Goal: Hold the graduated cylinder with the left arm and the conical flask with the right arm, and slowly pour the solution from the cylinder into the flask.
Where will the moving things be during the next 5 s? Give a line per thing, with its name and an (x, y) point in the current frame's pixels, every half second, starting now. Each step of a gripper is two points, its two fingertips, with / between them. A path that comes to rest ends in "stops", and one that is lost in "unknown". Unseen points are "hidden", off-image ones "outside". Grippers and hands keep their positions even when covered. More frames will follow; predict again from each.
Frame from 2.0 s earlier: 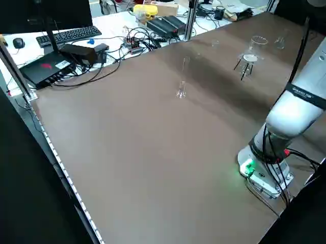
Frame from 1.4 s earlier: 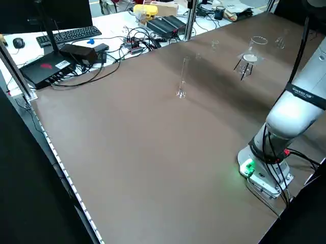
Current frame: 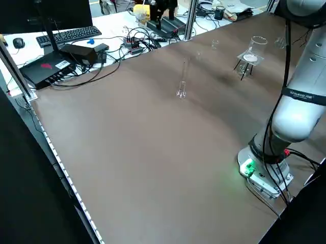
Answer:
left gripper: (158, 29)/(172, 20) (157, 34)/(159, 25) (155, 40)/(146, 31) (160, 54)/(151, 44) (167, 69)/(158, 58) (173, 82)/(165, 70) (178, 86)/(171, 74) (186, 81)/(177, 70) (191, 77)/(183, 67) (192, 78)/(184, 68) (193, 79)/(185, 69)

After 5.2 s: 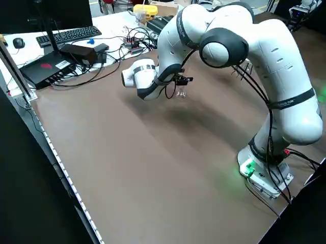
glass graduated cylinder: (183, 78) (184, 78) (184, 77) (184, 77) (184, 76) (191, 62) (198, 49) (208, 37) (225, 31) (230, 32) (236, 33)
left gripper: (193, 79)/(185, 70) (192, 79)/(185, 71) (191, 78)/(186, 72) (190, 77)/(186, 73) (190, 75)/(186, 72) (197, 61)/(193, 57) (204, 47)/(201, 43) (214, 37)/(211, 32) (229, 33)/(228, 27) (235, 34)/(233, 28) (241, 35)/(238, 30)
right gripper: (285, 32)/(288, 34) (287, 22)/(292, 23) (289, 12)/(295, 13) (291, 2)/(298, 3) (290, 0)/(296, 1) outside outside outside outside outside outside

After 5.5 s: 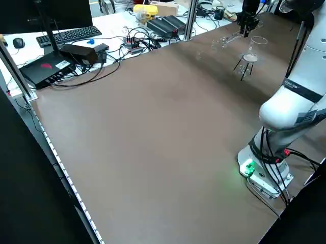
glass conical flask: (286, 5) (285, 7) (284, 8) (283, 10) (283, 12) (283, 12) (284, 13) (284, 13) (285, 14) (285, 15) (285, 16)
right gripper: outside outside outside (277, 4)/(283, 2) (277, 6)/(283, 4) (277, 6)/(283, 4) (278, 6)/(284, 4) (278, 7)/(284, 4) (278, 8)/(285, 5) (279, 8)/(285, 6) (280, 10)/(286, 8)

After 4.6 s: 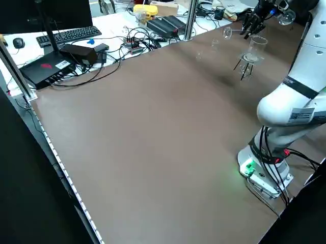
glass graduated cylinder: (244, 33) (246, 33) (246, 33) (242, 31) (237, 30) (221, 37) (205, 43) (197, 51) (191, 58) (185, 66) (184, 68)
glass conical flask: (285, 15) (285, 17) (285, 19) (283, 22) (282, 24) hidden hidden hidden hidden hidden hidden
left gripper: (245, 38)/(241, 34) (246, 38)/(243, 34) (247, 37)/(244, 33) (247, 33)/(243, 30) (244, 30)/(239, 27) (229, 35)/(224, 32) (213, 41)/(209, 38) (204, 48)/(201, 45) (198, 56)/(194, 52) (192, 64)/(188, 60) (190, 67)/(185, 60)
right gripper: (279, 9)/(285, 6) (280, 10)/(287, 8) (281, 11)/(288, 10) (280, 14)/(286, 13) (279, 16)/(285, 16) outside outside outside outside (271, 26)/(278, 27) (272, 26)/(278, 27)

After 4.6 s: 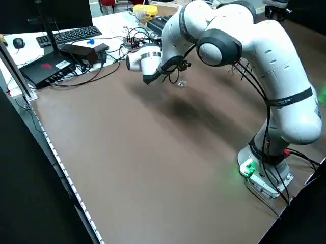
left gripper: (191, 66)/(187, 62) (190, 67)/(184, 60) (187, 68)/(180, 59) (181, 68)/(173, 58) (175, 68)/(167, 56) (175, 55)/(165, 44) (182, 31)/(169, 22) (192, 28)/(176, 24) (202, 25)/(183, 25) (203, 22)/(185, 23) (201, 19)/(185, 20)

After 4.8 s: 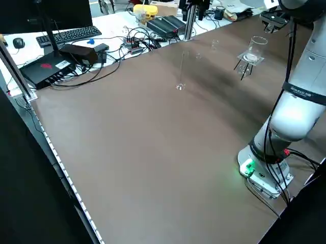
left gripper: (201, 20)/(184, 21) (202, 18)/(186, 18) (203, 15)/(187, 14) (203, 12)/(187, 12) (203, 9)/(187, 10) stops
right gripper: (267, 24)/(274, 26) (266, 24)/(273, 26) (265, 24)/(272, 26) (265, 24)/(272, 26) (265, 25)/(271, 27) (264, 26)/(271, 28) (264, 27)/(271, 29) (264, 27)/(270, 29) stops

